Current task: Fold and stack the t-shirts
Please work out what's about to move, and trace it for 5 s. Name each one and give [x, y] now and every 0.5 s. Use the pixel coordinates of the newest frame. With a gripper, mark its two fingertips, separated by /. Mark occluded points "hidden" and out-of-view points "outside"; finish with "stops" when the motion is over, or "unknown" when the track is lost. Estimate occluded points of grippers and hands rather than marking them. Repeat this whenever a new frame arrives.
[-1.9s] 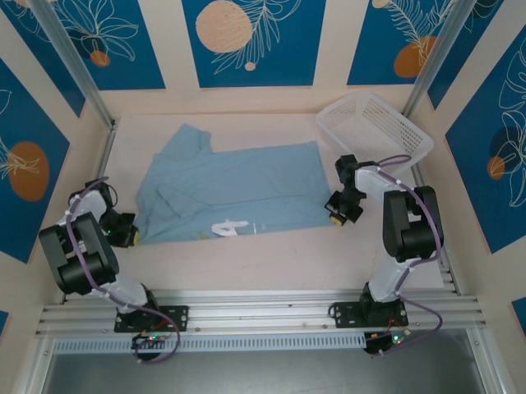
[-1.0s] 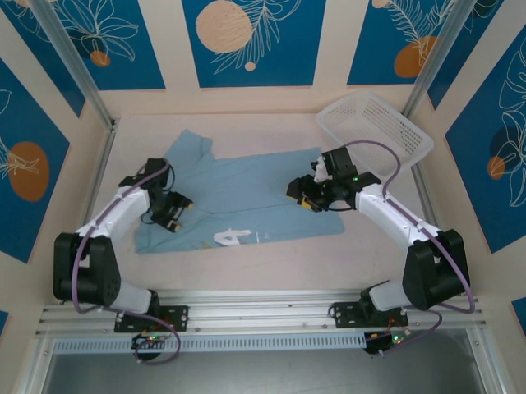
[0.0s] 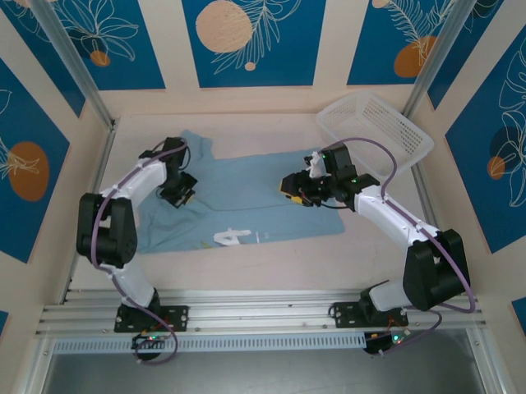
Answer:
light blue t-shirt: [235, 196] [235, 196] [235, 196] [235, 196] [235, 196] [235, 196] [234, 196] [234, 196] [233, 206] [233, 215] [233, 219]
robot's left gripper: [189, 200]/[189, 200] [214, 189]/[214, 189] [193, 189]/[208, 187] [154, 231]/[163, 224] [150, 228]/[161, 222] [153, 225]/[153, 225] [149, 214]/[149, 214] [148, 213]/[156, 210] [158, 235]/[162, 233] [148, 255]/[153, 251] [153, 173]/[164, 165]
robot's right gripper: [280, 189]/[287, 195] [284, 189]/[291, 195] [292, 192]/[301, 199] [308, 212]/[313, 218] [303, 202]/[309, 210] [300, 200]/[306, 207] [300, 202]/[305, 208] [305, 206]/[310, 212] [311, 219]/[316, 223] [311, 247]/[317, 251] [316, 185]/[326, 193]

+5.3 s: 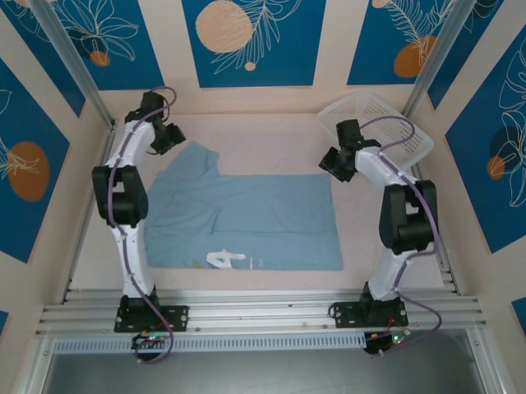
light blue t-shirt: [233, 219] [233, 219] [233, 219] [233, 219] [233, 219] [233, 219] [233, 219] [233, 219] [233, 220] [235, 223] [236, 231]
robot's left gripper: [170, 149]/[181, 142] [175, 144]/[189, 137] [174, 149]/[189, 141] [176, 148]/[191, 141] [184, 150]/[196, 145] [187, 154]/[187, 154] [171, 144]/[171, 144] [175, 147]/[175, 147] [177, 147]/[177, 147] [160, 169]/[160, 169] [142, 219]/[142, 219]
robot's right gripper: [324, 167]/[334, 173] [326, 167]/[334, 171] [321, 159]/[332, 164] [318, 168]/[330, 171] [318, 172]/[330, 176] [319, 173]/[330, 177] [316, 176]/[327, 179] [319, 177]/[328, 179] [324, 177]/[324, 177] [327, 173]/[327, 173] [332, 209]/[332, 209]

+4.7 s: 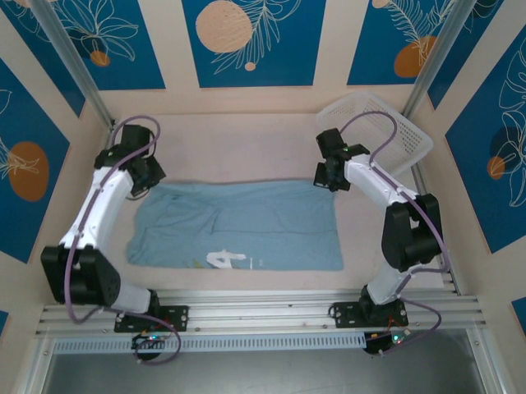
light blue t-shirt: [236, 226] [236, 235] [235, 239] stops
robot's left gripper: [151, 181]/[151, 181] [143, 233]/[143, 233] [140, 246]/[140, 246] [140, 254]/[140, 254] [137, 258]/[144, 251] [151, 219]/[160, 211] [135, 235]/[144, 226] [144, 239]/[149, 234] [141, 241]/[141, 241] [137, 250]/[139, 247] [164, 223]/[168, 219]
robot's right gripper: [329, 184]/[329, 184] [333, 218]/[333, 218] [332, 222]/[332, 222] [335, 228]/[335, 228] [337, 223]/[345, 228] [322, 224]/[326, 227] [313, 217]/[319, 221] [294, 212]/[300, 217] [295, 213]/[300, 217] [296, 215]/[301, 218] [286, 221]/[292, 224]

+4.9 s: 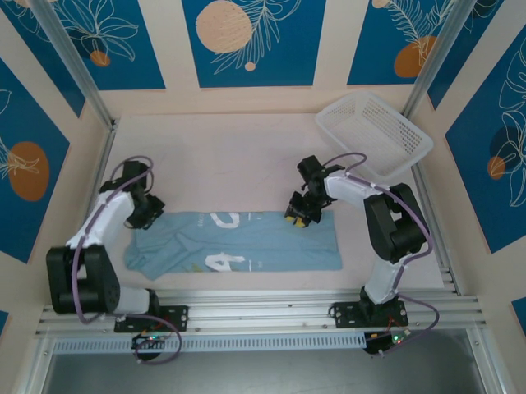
light blue t-shirt: [232, 242] [240, 230] [247, 210] [247, 210] [246, 211] [245, 211] [244, 213] stops
robot's left gripper: [152, 223]/[157, 218] [186, 216]/[190, 212] [189, 197]/[198, 190] [196, 206]/[197, 206] [203, 224]/[203, 224] [217, 241]/[221, 237] [198, 217]/[200, 214] [198, 248]/[202, 245] [166, 226]/[171, 223] stops
robot's right gripper: [289, 220]/[295, 223] [296, 201]/[301, 204] [293, 177]/[300, 180] [290, 176]/[297, 179] [292, 182]/[300, 185] [294, 192]/[302, 195] [283, 190]/[290, 193] [276, 193]/[283, 196] [261, 194]/[268, 197] [255, 190]/[262, 194] [255, 190]/[261, 194]

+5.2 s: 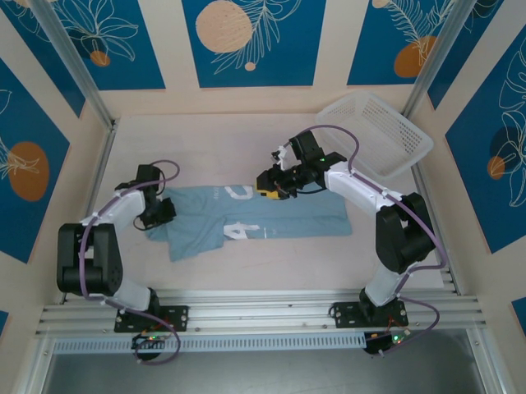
light blue t-shirt: [243, 215] [243, 214] [247, 213] [247, 213] [247, 213] [249, 211] [253, 203] [254, 194] [254, 194] [265, 190] [265, 198]
robot's left gripper: [166, 221]/[167, 220] [164, 212]/[164, 212] [167, 192]/[167, 192] [165, 193]/[165, 193] [151, 194]/[163, 190] [178, 207]/[181, 204] [190, 178]/[193, 176] [217, 146]/[223, 140] [213, 179]/[214, 175] [225, 165]/[227, 162] [247, 162]/[249, 160]
robot's right gripper: [255, 190]/[261, 194] [255, 190]/[261, 194] [255, 190]/[262, 193] [257, 191]/[263, 195] [273, 188]/[279, 192] [303, 195]/[310, 198] [308, 212]/[315, 215] [286, 223]/[294, 227] [265, 179]/[271, 182] [278, 192]/[283, 195] [283, 216]/[288, 221]

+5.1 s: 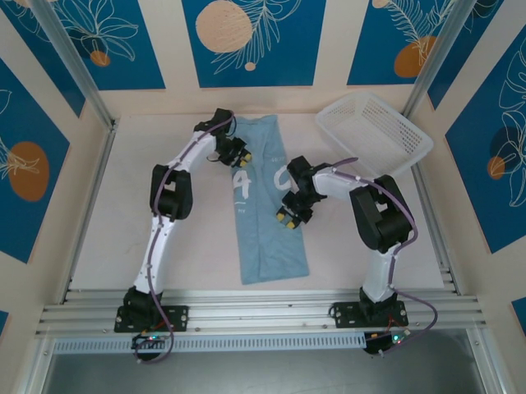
light blue t-shirt: [265, 199] [263, 197] [262, 194] [261, 194] [261, 194] [261, 194] [261, 195] [261, 191] [261, 177] [261, 168] [261, 168]
robot's left gripper: [247, 164]/[250, 161] [246, 156]/[249, 152] [229, 180]/[239, 171] [231, 276]/[244, 267] [242, 271]/[242, 271] [240, 272]/[240, 272] [234, 274]/[234, 274] [235, 244]/[235, 244] [234, 182]/[234, 182] [224, 181]/[236, 171] [228, 226]/[240, 214]
robot's right gripper: [282, 220]/[288, 224] [273, 210]/[279, 215] [290, 213]/[299, 222] [297, 241]/[309, 249] [297, 247]/[308, 254] [296, 259]/[302, 262] [297, 270]/[297, 270] [294, 244]/[294, 244] [285, 180]/[285, 180] [281, 160]/[296, 171] [290, 202]/[302, 212]

